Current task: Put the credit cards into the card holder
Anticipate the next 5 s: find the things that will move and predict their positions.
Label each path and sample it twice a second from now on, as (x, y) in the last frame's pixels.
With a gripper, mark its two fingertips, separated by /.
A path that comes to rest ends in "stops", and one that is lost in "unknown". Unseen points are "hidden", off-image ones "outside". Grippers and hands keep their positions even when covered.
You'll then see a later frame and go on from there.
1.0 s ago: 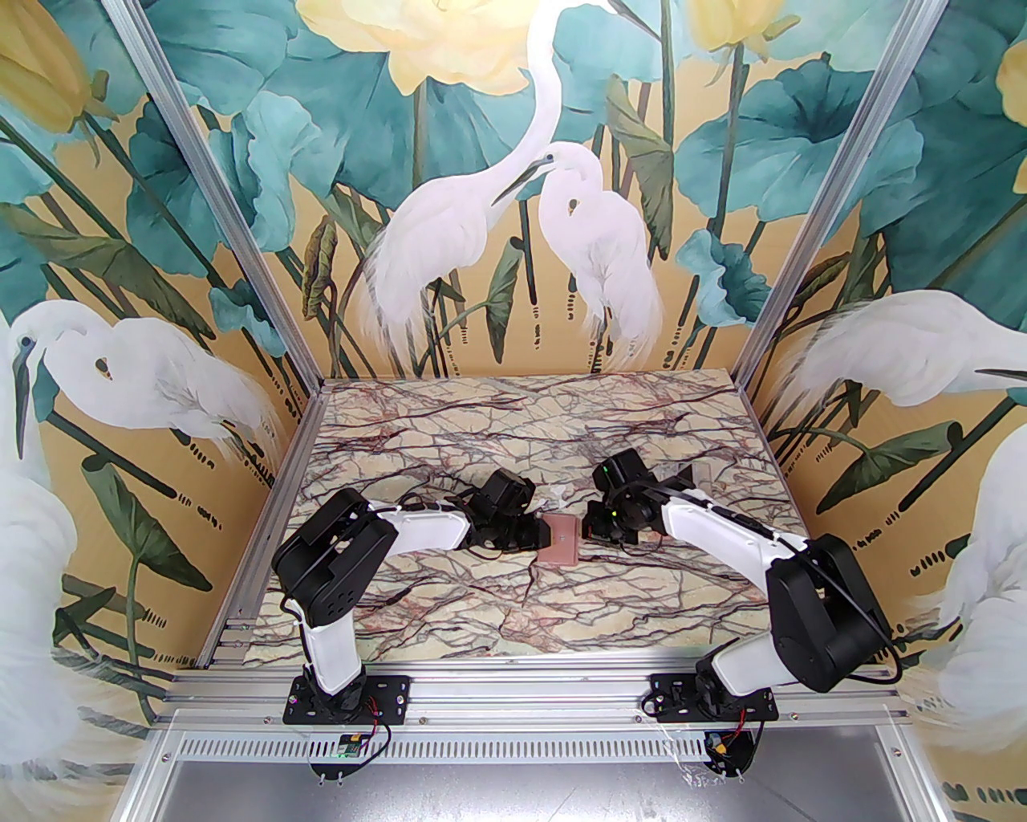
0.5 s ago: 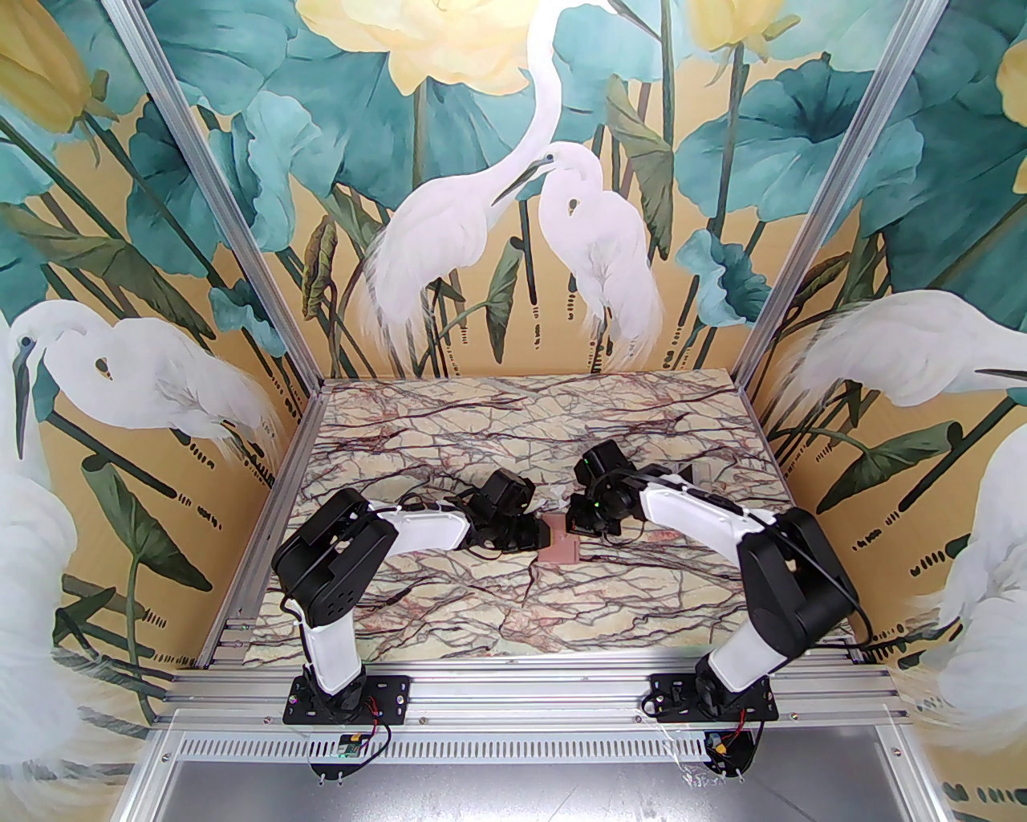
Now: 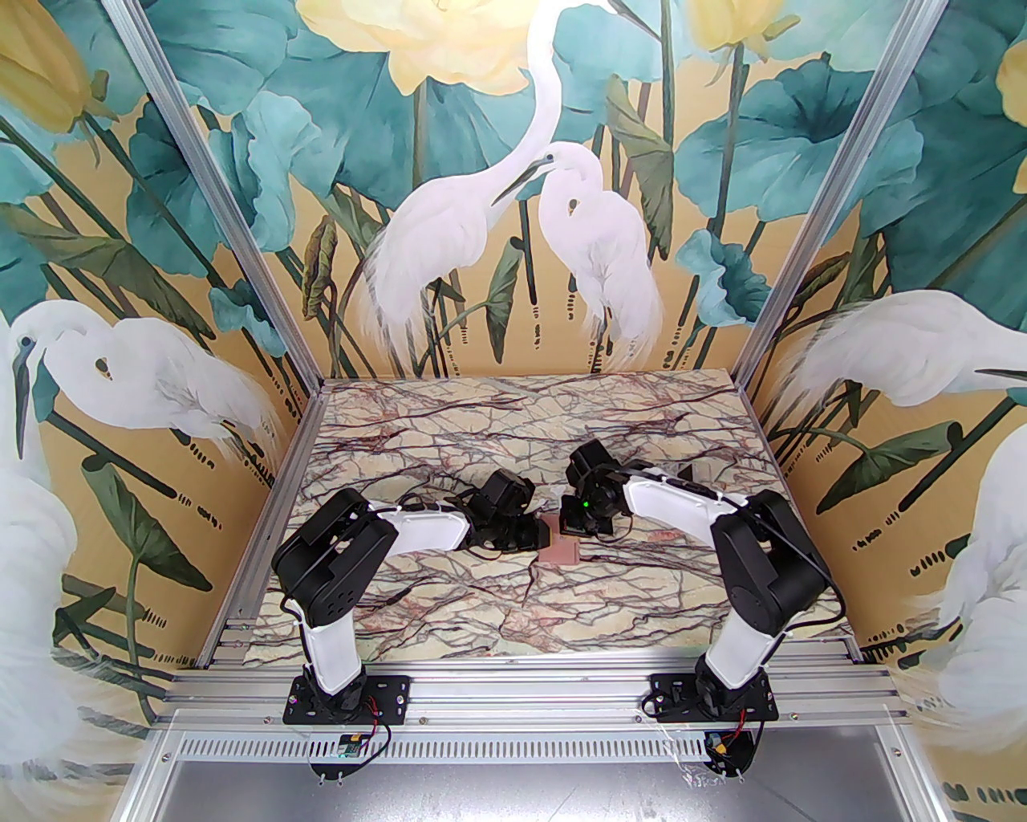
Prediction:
left gripper: (546, 528)/(546, 539) (546, 528)/(546, 539) (546, 528)/(546, 539) (546, 528)/(546, 539) (546, 528)/(546, 539) (546, 528)/(546, 539) (546, 528)/(546, 539) (546, 528)/(546, 539) (546, 528)/(546, 539) (535, 521)/(540, 534) (516, 510)/(531, 526)

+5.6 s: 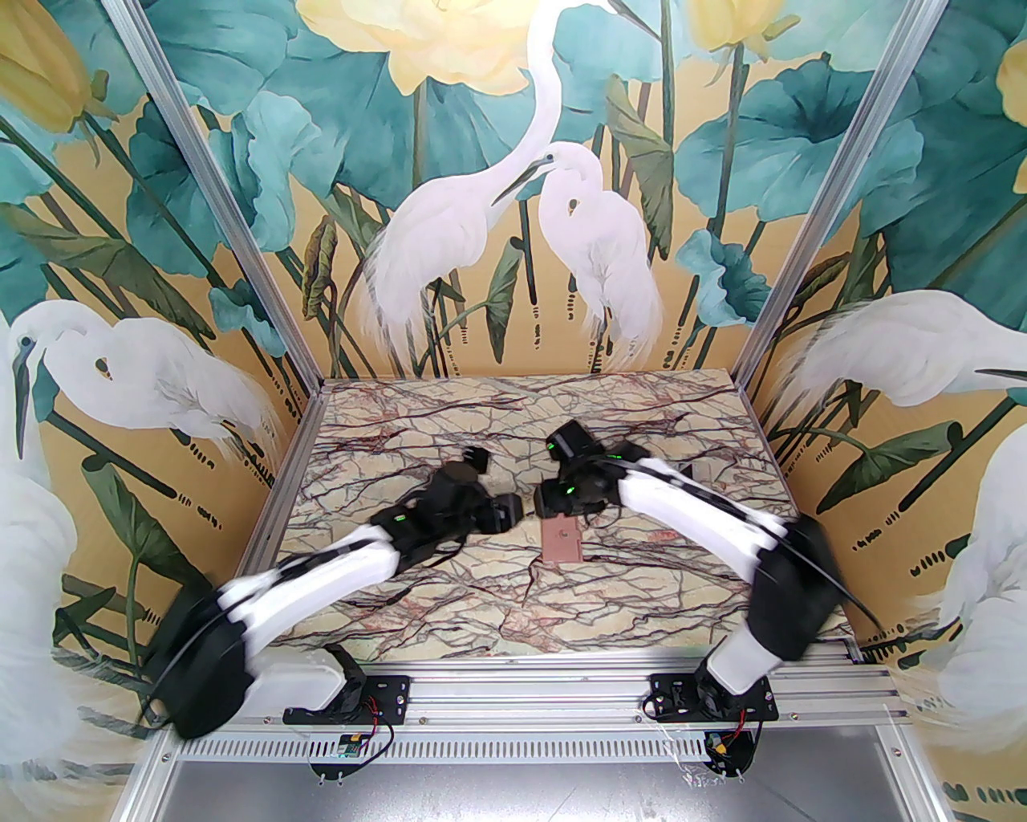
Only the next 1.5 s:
left gripper: (494, 496)/(520, 515) (385, 493)/(443, 499) (329, 501)/(399, 489) (326, 488)/(393, 475)
right gripper: (538, 514)/(549, 498) (614, 492)/(660, 479) (655, 493)/(718, 491) (660, 480)/(721, 486)

